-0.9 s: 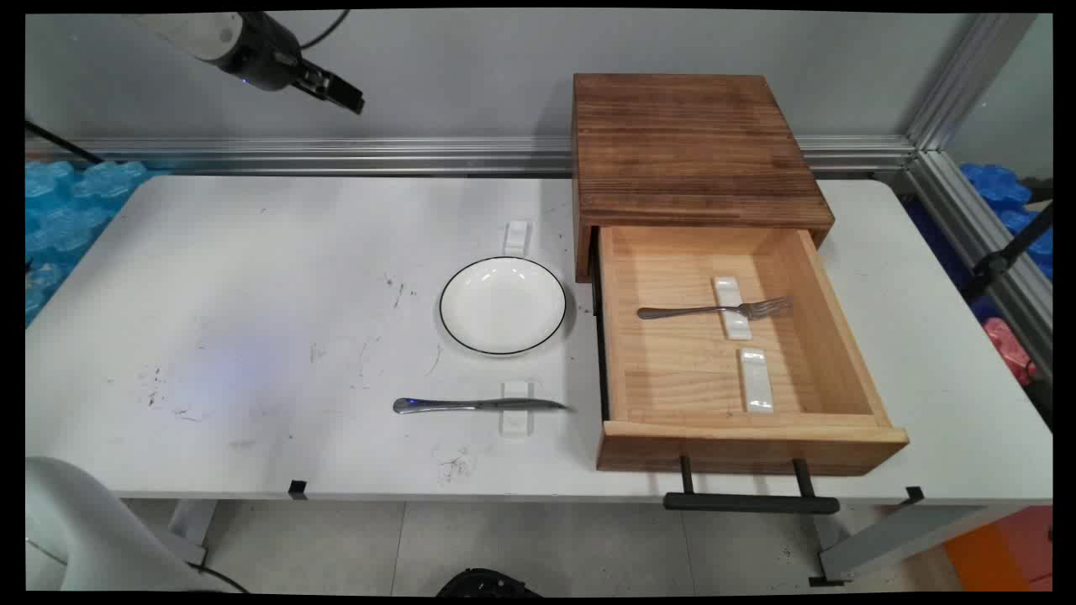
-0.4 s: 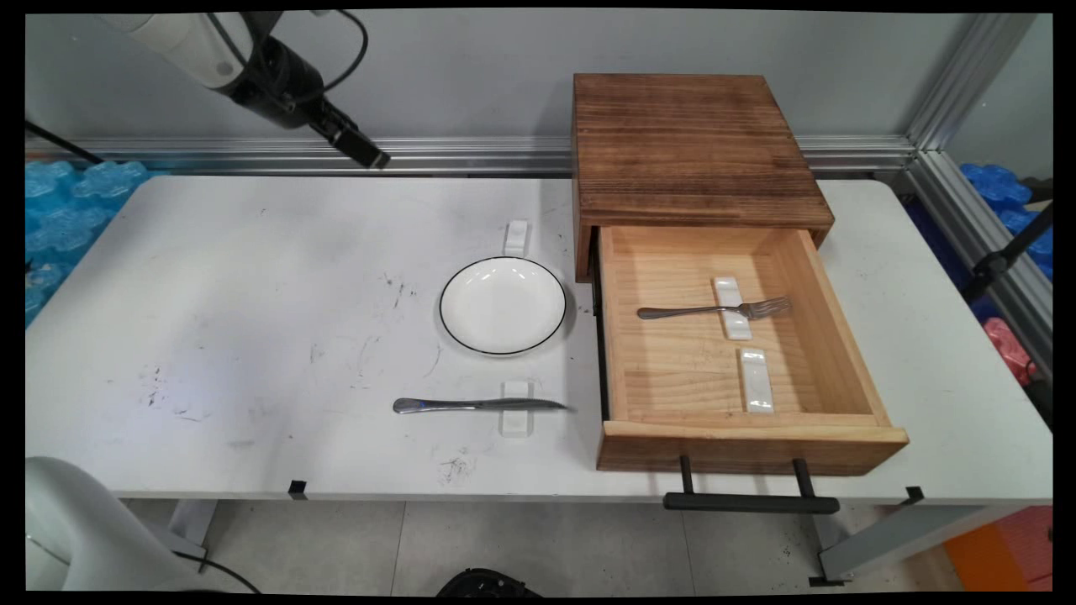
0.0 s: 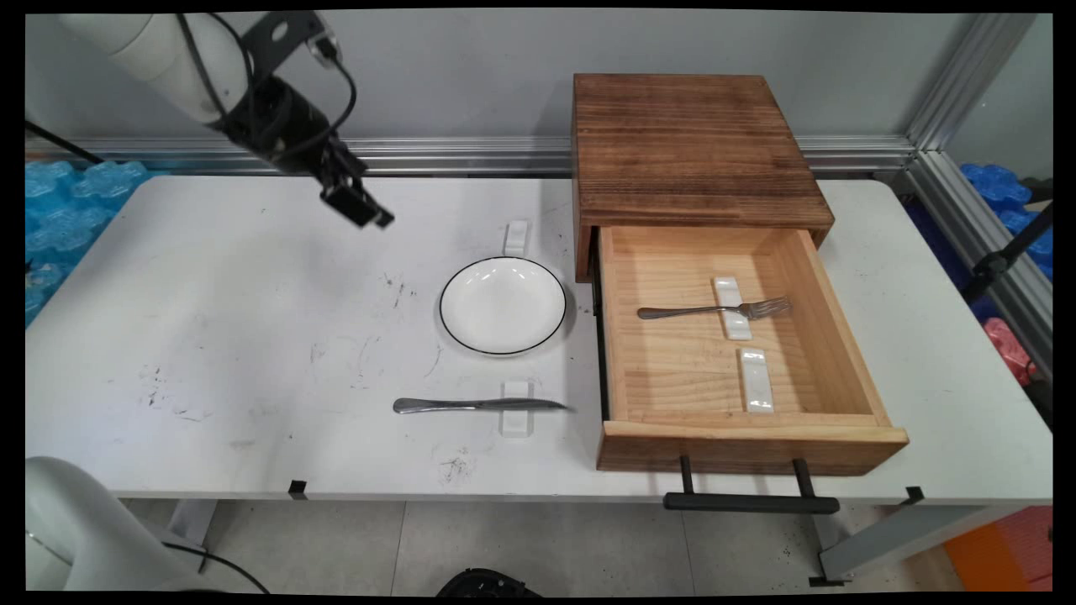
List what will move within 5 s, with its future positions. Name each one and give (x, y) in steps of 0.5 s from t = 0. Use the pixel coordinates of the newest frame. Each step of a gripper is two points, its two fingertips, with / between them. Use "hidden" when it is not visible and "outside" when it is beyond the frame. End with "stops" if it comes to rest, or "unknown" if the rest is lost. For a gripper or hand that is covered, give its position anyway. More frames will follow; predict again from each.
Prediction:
black robot gripper: (385, 223)/(365, 170) (387, 335)/(387, 270) (415, 430)/(427, 356) (439, 451)/(452, 378) (447, 450)/(459, 380) (454, 448)/(465, 381) (461, 445)/(471, 382) (461, 431)/(467, 390) (461, 417)/(464, 398) (458, 408)/(460, 399) (452, 404)/(453, 395)

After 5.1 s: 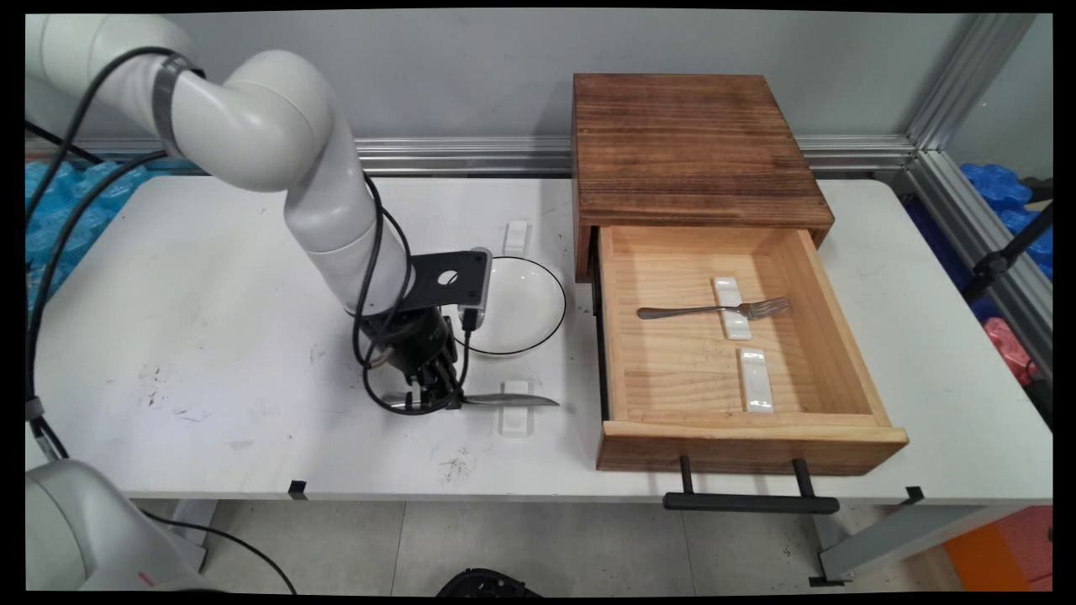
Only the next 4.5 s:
silver table knife: (471, 400) (458, 390) (497, 354) (539, 315) (623, 293) (701, 298) (737, 321) (732, 345) (723, 361) (720, 369)
black robot gripper: (451, 403)/(452, 395) (440, 395)/(441, 385) (476, 362)/(476, 352) (516, 326)/(515, 316) (601, 305)/(598, 295) (688, 309)/(684, 299) (725, 331)/(722, 321) (720, 355)/(718, 344) (714, 370)/(712, 359) (717, 383)/(713, 360)

